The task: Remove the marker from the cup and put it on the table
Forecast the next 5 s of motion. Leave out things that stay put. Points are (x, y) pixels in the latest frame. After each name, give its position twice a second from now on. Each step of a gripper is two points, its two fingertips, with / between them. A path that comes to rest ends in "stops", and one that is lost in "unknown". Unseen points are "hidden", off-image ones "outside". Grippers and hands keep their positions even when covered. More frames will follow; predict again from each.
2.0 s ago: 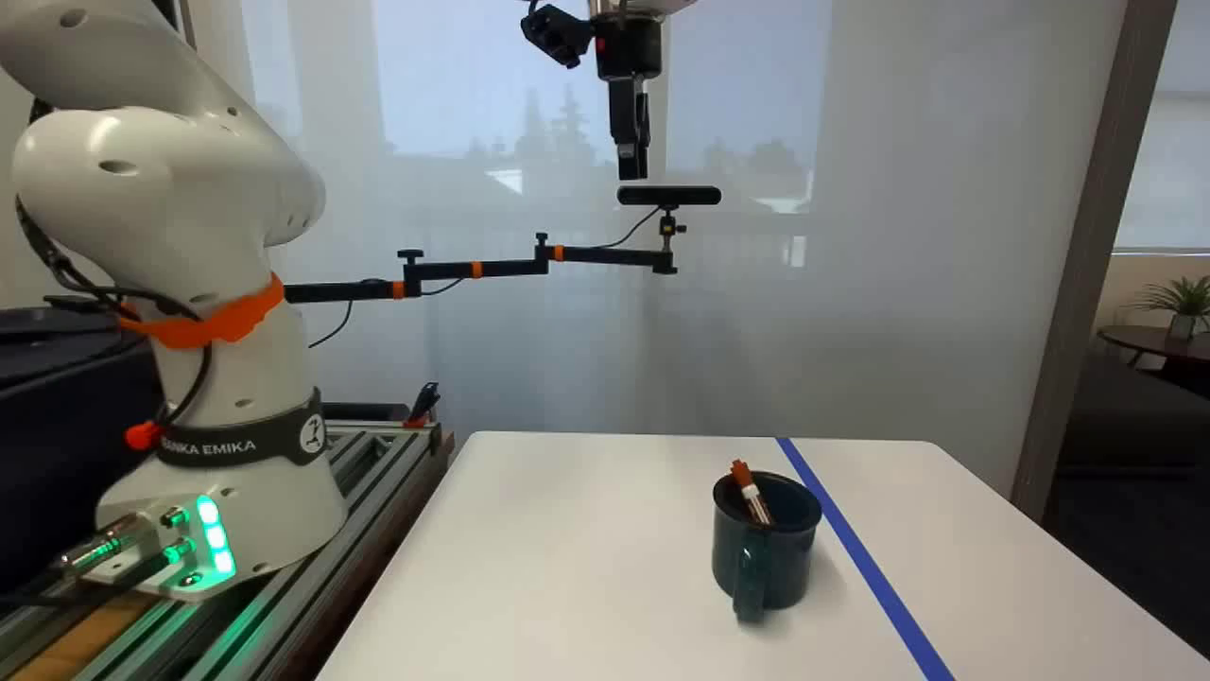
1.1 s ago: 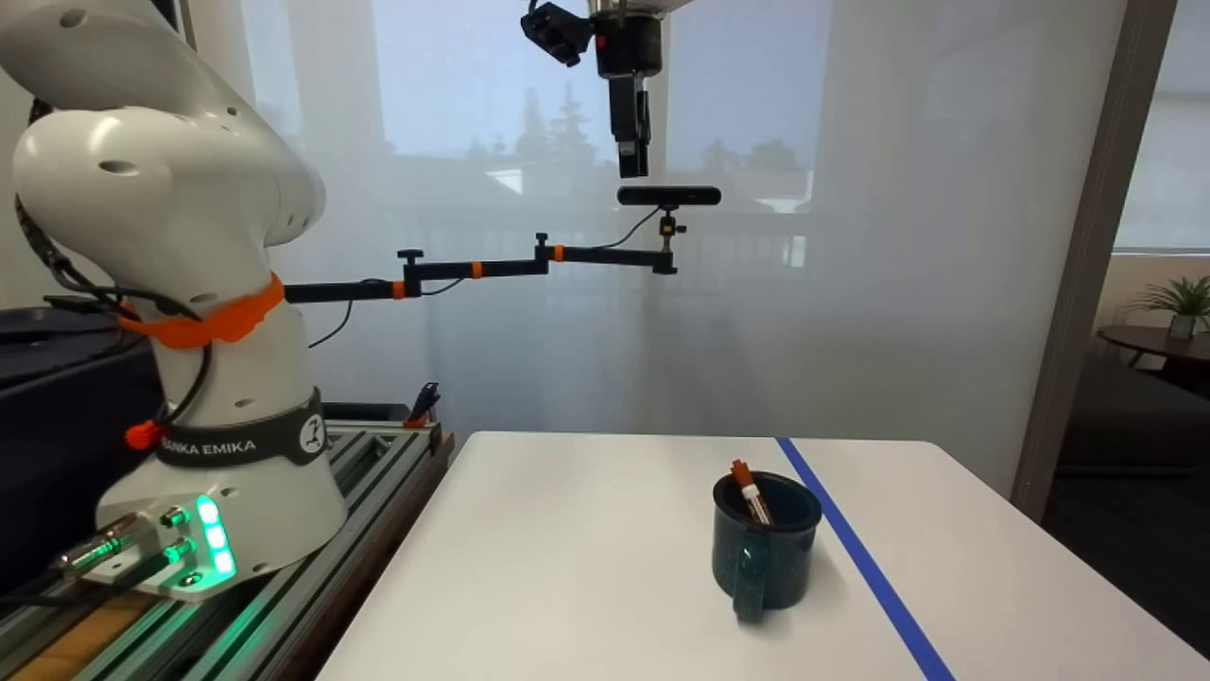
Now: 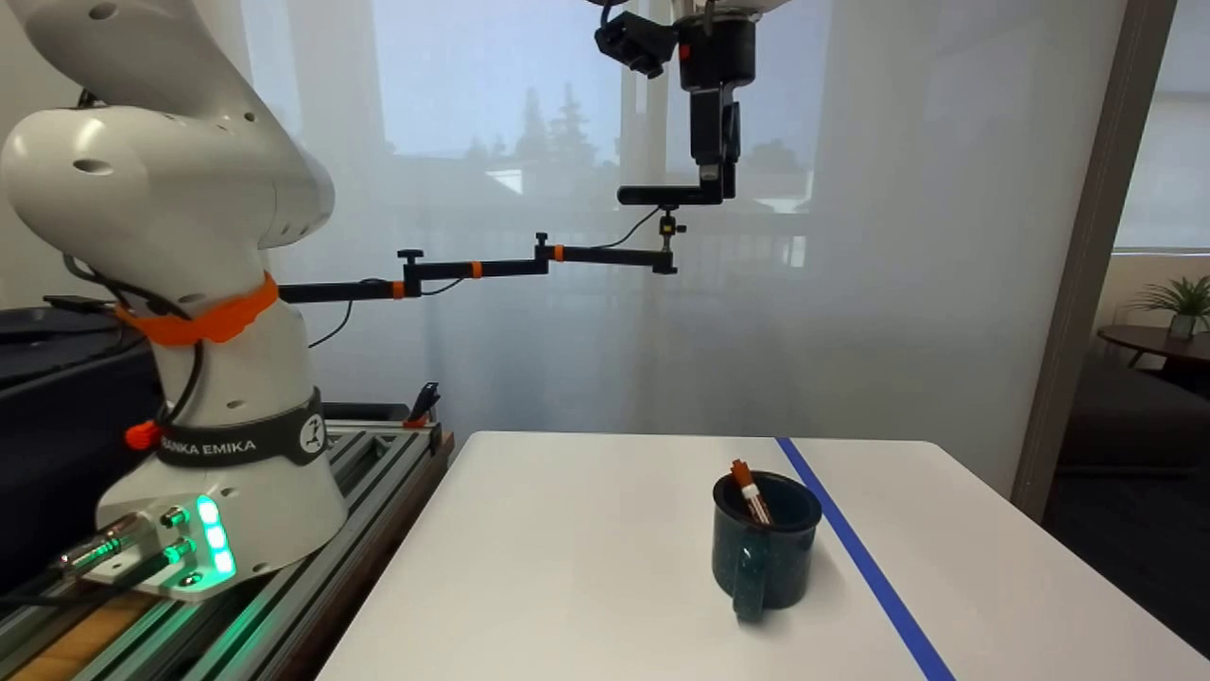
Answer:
gripper: (714, 205)/(725, 200) (723, 235)/(752, 226) (714, 281)/(761, 271) (703, 328)/(762, 314) (719, 360)/(787, 340) (714, 398)/(784, 376) (711, 431)/(783, 409) (708, 459)/(780, 439) (705, 479)/(775, 459) (710, 477)/(774, 458) (733, 477)/(768, 466)

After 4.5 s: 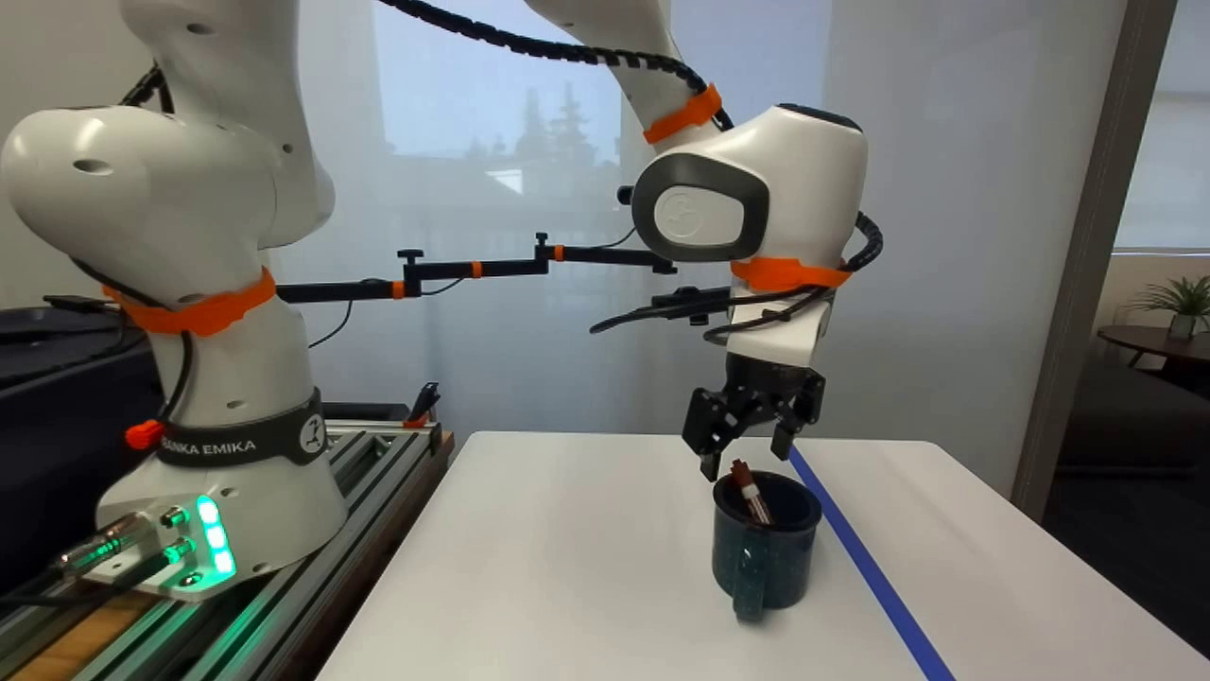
orange-capped marker: (762, 513) (774, 511) (786, 509) (804, 477) (828, 424) (793, 343) (754, 358) (737, 416) (731, 468) (729, 489) (730, 493)
dark teal mug: (764, 543) (770, 544) (776, 544) (790, 546) (809, 549) stops
gripper: (710, 477)/(774, 457) (735, 477)/(768, 466) (756, 470)/(769, 465) (765, 456)/(778, 451) (789, 387)/(801, 381) (755, 314)/(765, 309) (718, 328)/(724, 325) (702, 386)/(707, 382) (700, 440)/(703, 434) (689, 462)/(692, 455) (682, 475)/(685, 469)

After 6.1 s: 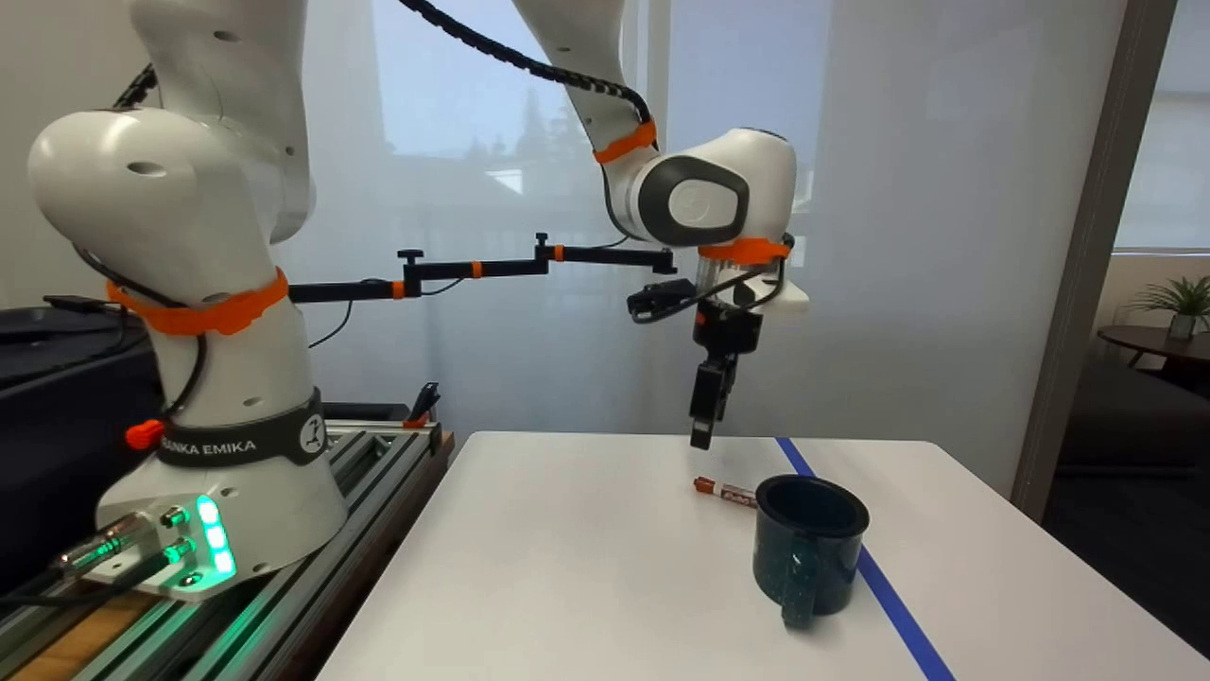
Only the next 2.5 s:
orange-capped marker: (737, 496) (742, 488) (747, 480) stops
gripper: (701, 446)/(713, 420) (737, 364)/(755, 348) (731, 377)/(748, 361) stops

